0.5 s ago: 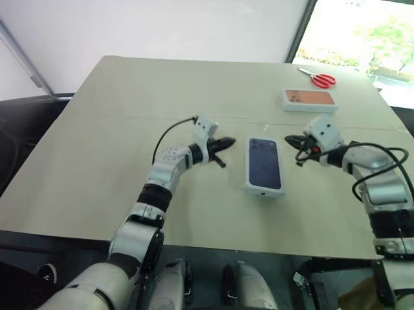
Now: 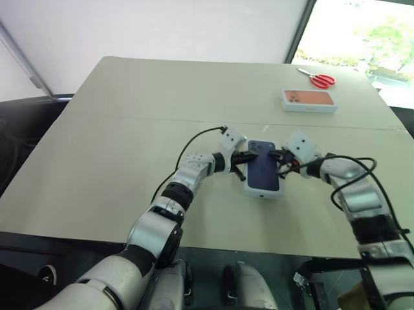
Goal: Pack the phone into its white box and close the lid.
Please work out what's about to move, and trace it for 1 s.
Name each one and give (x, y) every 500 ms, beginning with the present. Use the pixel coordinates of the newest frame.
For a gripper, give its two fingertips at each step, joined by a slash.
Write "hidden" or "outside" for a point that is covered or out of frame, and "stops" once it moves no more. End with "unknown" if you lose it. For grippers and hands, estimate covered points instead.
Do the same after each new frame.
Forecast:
left gripper: (257, 153)/(257, 155) (239, 165)/(243, 171) (209, 138)/(223, 158)
right gripper: (269, 152)/(268, 154) (275, 169)/(271, 175) (285, 143)/(270, 167)

